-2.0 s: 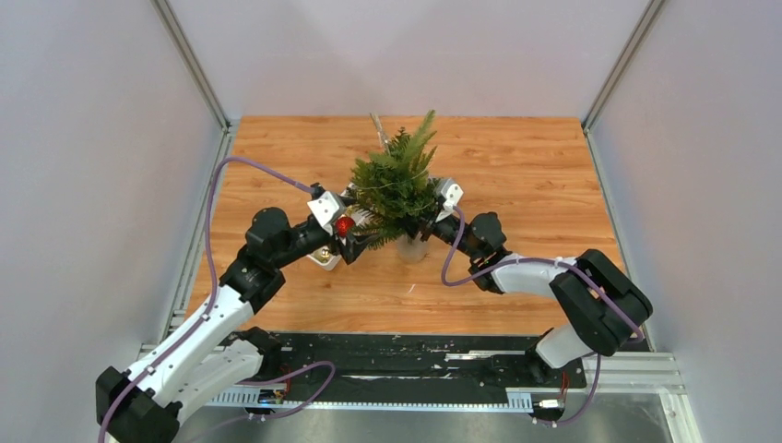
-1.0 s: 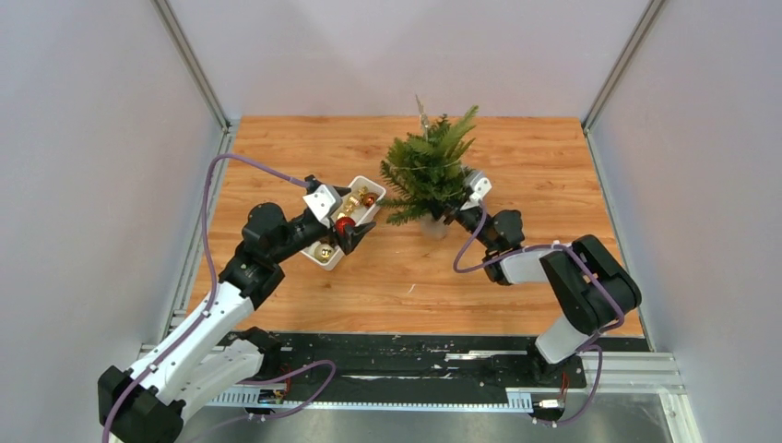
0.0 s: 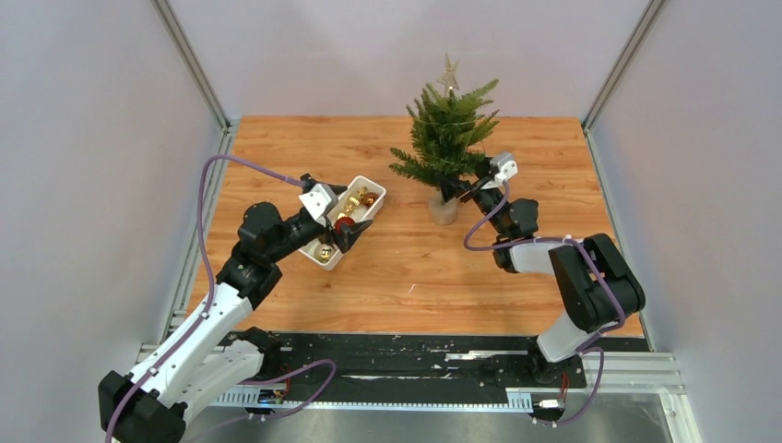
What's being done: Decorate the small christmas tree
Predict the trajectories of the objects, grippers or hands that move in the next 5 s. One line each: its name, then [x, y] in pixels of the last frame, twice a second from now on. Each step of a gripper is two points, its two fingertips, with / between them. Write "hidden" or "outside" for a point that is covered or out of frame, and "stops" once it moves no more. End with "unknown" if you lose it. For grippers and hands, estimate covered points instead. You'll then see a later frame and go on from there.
robot's left gripper: [347, 188]/[371, 219] [347, 189]/[370, 220] [347, 190]/[371, 221] [343, 205]/[367, 226] [323, 209]/[345, 224] [319, 221]/[326, 238] [332, 204]/[339, 227] [340, 189]/[352, 200] [344, 199]/[357, 211] [341, 209]/[348, 231] [343, 213]/[340, 238]
robot's right gripper: [436, 167]/[459, 152] [440, 184]/[464, 169] [441, 193]/[466, 176] [446, 214]/[473, 196] [444, 223]/[470, 200] [439, 229]/[463, 205] stops

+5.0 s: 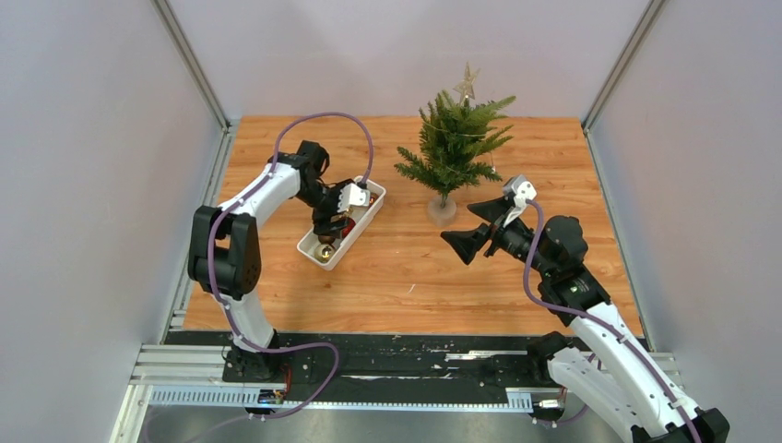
red bauble: [346, 225] [346, 225] [346, 225] [346, 219] [347, 200] [350, 184] [369, 200] [389, 217] [393, 213] [397, 209] [408, 197]
robot's left gripper: [343, 213]/[340, 238] [346, 215]/[342, 241] [352, 220]/[348, 240] [349, 219]/[347, 238] [343, 190]/[342, 211] [351, 171]/[348, 198] [382, 186]/[375, 219] [396, 203]/[386, 236] [398, 203]/[388, 237] [403, 196]/[396, 228] [409, 186]/[405, 217]
robot's right gripper: [441, 233]/[465, 208] [440, 234]/[465, 209] [440, 234]/[464, 209] [441, 234]/[465, 209] [439, 224]/[463, 200] [435, 221]/[452, 193] [419, 230]/[427, 200] [413, 220]/[417, 197] [411, 213]/[411, 210] [424, 195]/[424, 194] [447, 170]/[448, 170]

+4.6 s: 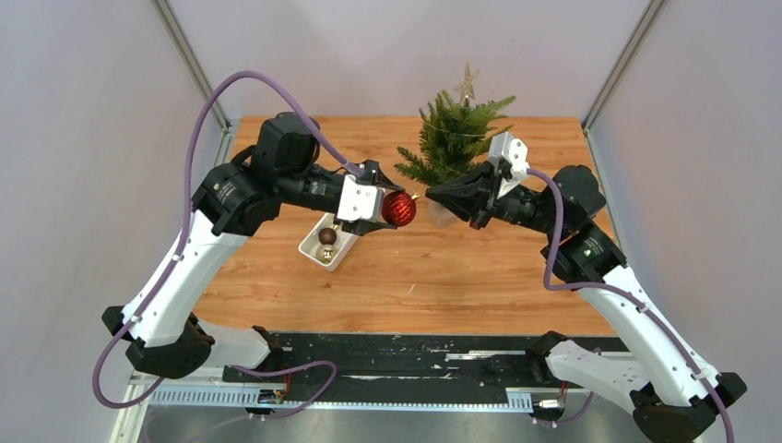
red bauble: [398, 208] [410, 195] [420, 180] [425, 154] [430, 131] [427, 151] [425, 161] [428, 162] [434, 161] [432, 165] [425, 172]
robot's left gripper: [404, 195]/[398, 227] [411, 184]/[406, 215] [423, 170]/[421, 200] [423, 121]/[425, 151] [429, 117]/[433, 146] [427, 139]/[430, 165] [425, 150]/[426, 176] [431, 131]/[433, 160] [439, 141]/[441, 168] [431, 157]/[432, 182] [425, 162]/[426, 187]
robot's right gripper: [426, 191]/[426, 191] [450, 167]/[450, 166] [458, 145]/[459, 144] [458, 106]/[458, 106] [481, 137]/[527, 109] [483, 156]/[533, 128] [473, 168]/[517, 140] [463, 181]/[504, 154] [466, 182]/[507, 155] stops

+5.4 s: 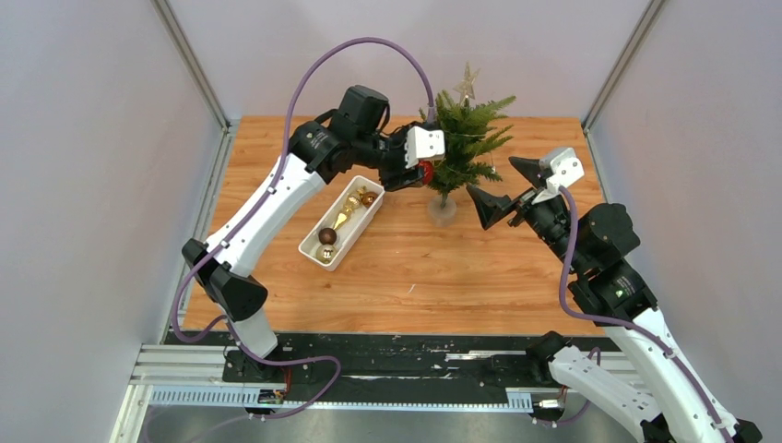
red bauble: [420, 171] [426, 153] [432, 148] [432, 153] [431, 159] [429, 160] [430, 155] [432, 151] [434, 148] [437, 145] [433, 156]
robot's left gripper: [421, 161]/[423, 186] [423, 137]/[425, 164] [432, 136]/[434, 163] [433, 128]/[436, 155] [430, 150]/[432, 175] [427, 155]/[429, 180] [425, 157]/[427, 182] [431, 149]/[433, 175] [430, 148]/[432, 174] [436, 132]/[440, 159] [434, 142]/[437, 168]

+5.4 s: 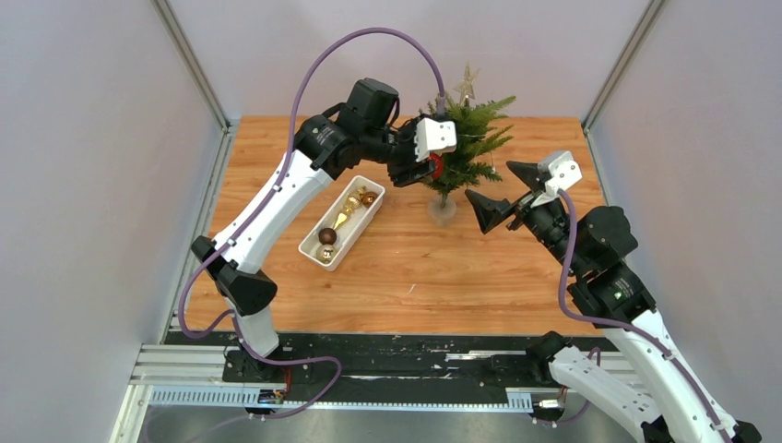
red bauble: [430, 165] [431, 172] [426, 178] [413, 201] [414, 218] [414, 220] [414, 220] [416, 221] [416, 218] [415, 209] [413, 199]
robot's left gripper: [430, 155]/[432, 180] [431, 162]/[432, 188] [429, 164]/[430, 190] [417, 188]/[409, 219] [421, 206]/[411, 237] [421, 207]/[411, 238] [421, 207]/[411, 238] [423, 209]/[412, 240] [425, 206]/[415, 236] [422, 200]/[415, 231] [419, 190]/[415, 220]
robot's right gripper: [466, 190]/[506, 163] [465, 191]/[504, 163] [458, 182]/[496, 162] [458, 216]/[483, 176] [433, 219]/[438, 197] [433, 216]/[434, 209] [432, 212]/[432, 208] [432, 209]/[433, 208] [442, 209]/[442, 208] [449, 202]/[450, 201] [448, 184]/[449, 184]

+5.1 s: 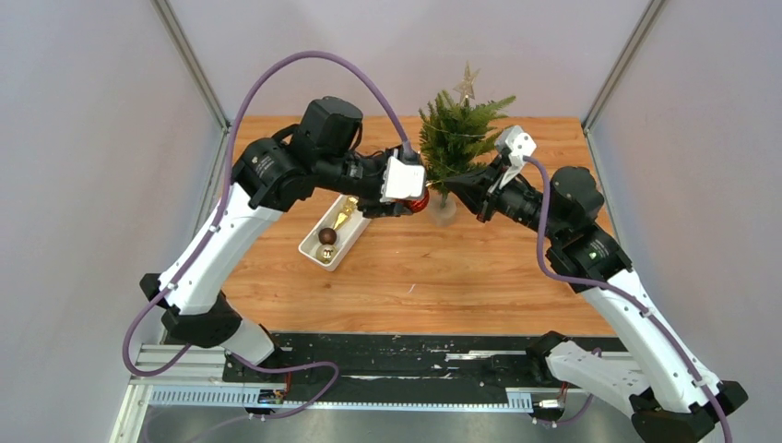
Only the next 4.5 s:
red bauble: [413, 197] [412, 187] [414, 187] [418, 205] [420, 214] stops
robot's left gripper: [417, 184]/[413, 214] [413, 178]/[403, 201] [417, 171]/[408, 195] [424, 197]/[418, 229] stops
robot's right gripper: [444, 181]/[445, 180] [441, 173]/[441, 172] [442, 198]/[452, 182] [443, 207]/[450, 188] [441, 207]/[445, 194] [438, 205]/[441, 195] [437, 207]/[439, 198] [435, 205]/[437, 201] [441, 203]/[441, 203] [437, 212]/[441, 199]

